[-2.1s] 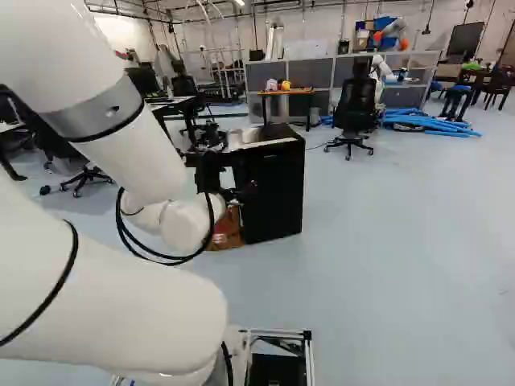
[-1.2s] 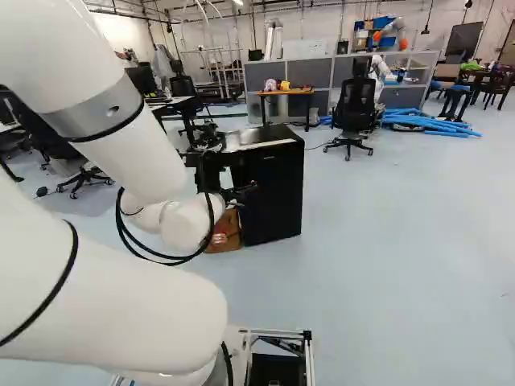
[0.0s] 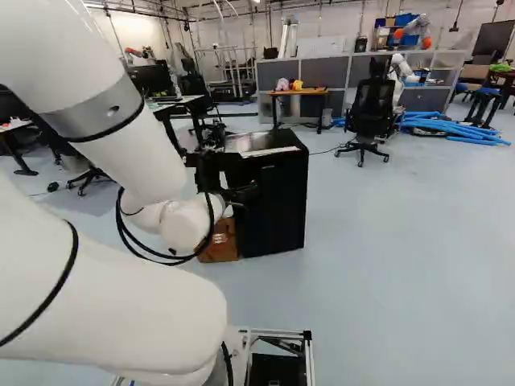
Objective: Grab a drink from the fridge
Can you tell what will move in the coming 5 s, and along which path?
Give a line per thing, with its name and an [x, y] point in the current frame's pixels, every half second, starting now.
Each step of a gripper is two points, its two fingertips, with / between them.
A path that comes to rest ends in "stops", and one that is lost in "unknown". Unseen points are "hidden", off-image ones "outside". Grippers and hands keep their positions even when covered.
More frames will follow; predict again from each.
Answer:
black mini fridge door: [273, 204] [278, 209] [280, 211] [281, 213] [280, 214] [282, 215] [286, 218] [286, 220] stops

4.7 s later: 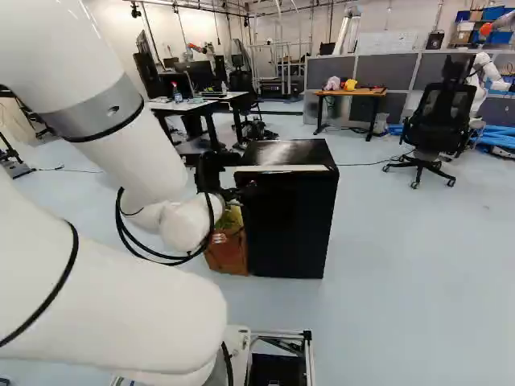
robot gripper with orange fingertips: [218, 177]/[255, 183] [215, 176]/[252, 184] [214, 176]/[251, 184] [210, 175]/[247, 182] [204, 176]/[241, 181] [201, 178]/[237, 182] [203, 180]/[237, 184] [212, 181]/[240, 187] [217, 180]/[242, 188] [221, 179]/[245, 187] [224, 177]/[247, 186]

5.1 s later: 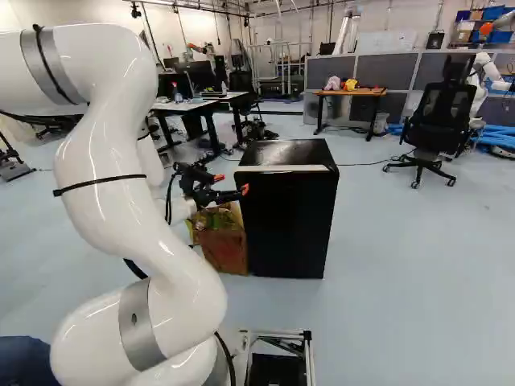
robot gripper with orange fingertips: [224, 176]/[248, 186] [227, 174]/[250, 185] [230, 174]/[251, 185] [230, 175]/[251, 187] [230, 175]/[250, 187] [232, 173]/[250, 188] stops

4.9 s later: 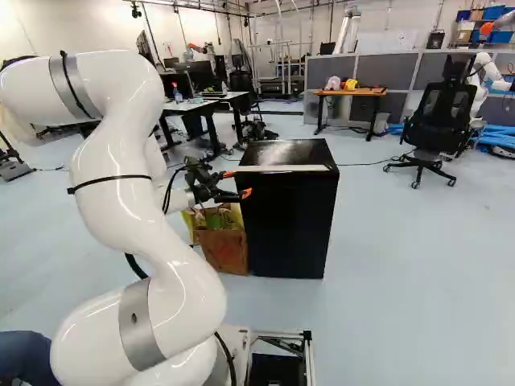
black mini fridge door: [286, 223] [286, 223] [286, 223] [286, 225] [286, 226] [286, 227] [286, 229] [287, 232] [288, 236] [291, 241] [294, 247]
robot gripper with orange fingertips: [236, 173]/[252, 190] [236, 174]/[253, 191] [237, 174]/[253, 192] [240, 176]/[254, 195] [241, 177]/[255, 197] [242, 178]/[256, 200] [243, 181]/[257, 204] [245, 186]/[257, 211] [249, 192]/[259, 219] [255, 200]/[262, 231] [262, 208]/[266, 243]

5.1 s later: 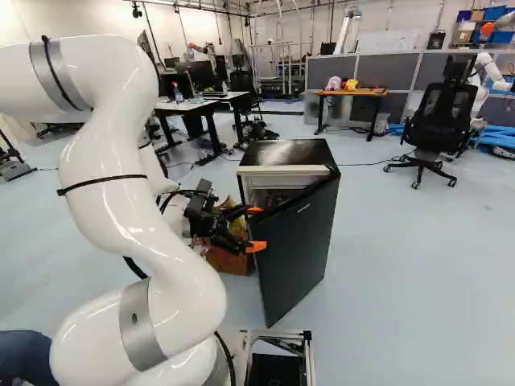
black mini fridge door: [295, 248] [301, 254] [310, 259] [319, 263] [332, 265] [347, 265] [359, 265] stops
robot gripper with orange fingertips: [263, 210]/[266, 245] [278, 220]/[273, 260] [297, 224]/[282, 262] [315, 226]/[294, 261] [334, 226]/[309, 259] [353, 221]/[327, 254] [364, 215]/[341, 248] [353, 210]/[342, 244] [343, 205]/[343, 240] [328, 200]/[340, 231] [312, 192]/[331, 218]

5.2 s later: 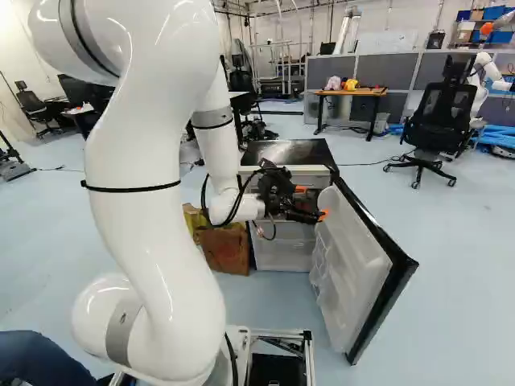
robot gripper with orange fingertips: [307, 189]/[327, 211] [288, 191]/[317, 206] [272, 196]/[305, 207] [257, 199]/[291, 207] [251, 202]/[284, 211] [250, 205]/[282, 214] [252, 207]/[283, 215] [255, 207]/[285, 214] [259, 208]/[287, 214] [263, 208]/[291, 215] [268, 209]/[295, 216]

